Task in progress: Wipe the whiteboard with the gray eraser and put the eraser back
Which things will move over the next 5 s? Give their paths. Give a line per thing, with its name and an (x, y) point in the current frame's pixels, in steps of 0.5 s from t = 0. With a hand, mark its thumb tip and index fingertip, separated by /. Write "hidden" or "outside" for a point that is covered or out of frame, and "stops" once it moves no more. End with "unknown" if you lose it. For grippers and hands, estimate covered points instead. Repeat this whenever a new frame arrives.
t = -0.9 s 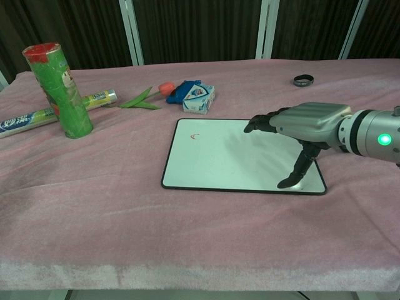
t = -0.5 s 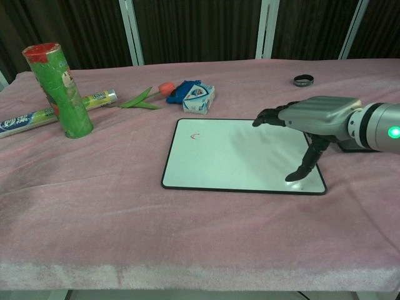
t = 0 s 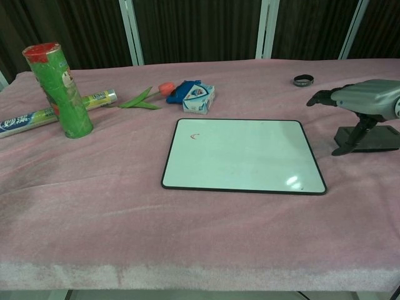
dark gray eraser: (369, 139) (369, 139) (369, 139) (371, 141) (373, 142) (340, 112) (269, 104) (227, 118) (209, 127) (200, 131) (212, 127)
five-fingered robot hand: (333, 154)/(308, 105) (351, 156)/(331, 116) (353, 151)/(345, 129) (354, 148)/(354, 130) (352, 148)/(354, 130) (317, 118)/(322, 99) (250, 111)/(256, 93) (212, 125)/(217, 109) (195, 134)/(200, 117) (187, 138)/(191, 121) (199, 134)/(202, 117)

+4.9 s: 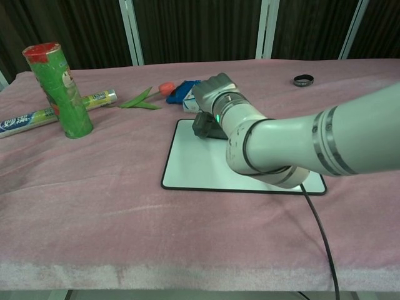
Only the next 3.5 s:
dark gray eraser: (216, 126) (198, 131) (220, 117) (262, 111) (361, 140) (380, 164) (381, 156) (381, 159)
five-fingered robot hand: (202, 133)/(206, 116) (184, 139)/(188, 121) (205, 125)/(208, 107) (243, 120)/(245, 101) (338, 151)/(335, 127) (365, 174)/(353, 143) (377, 177)/(339, 114) outside

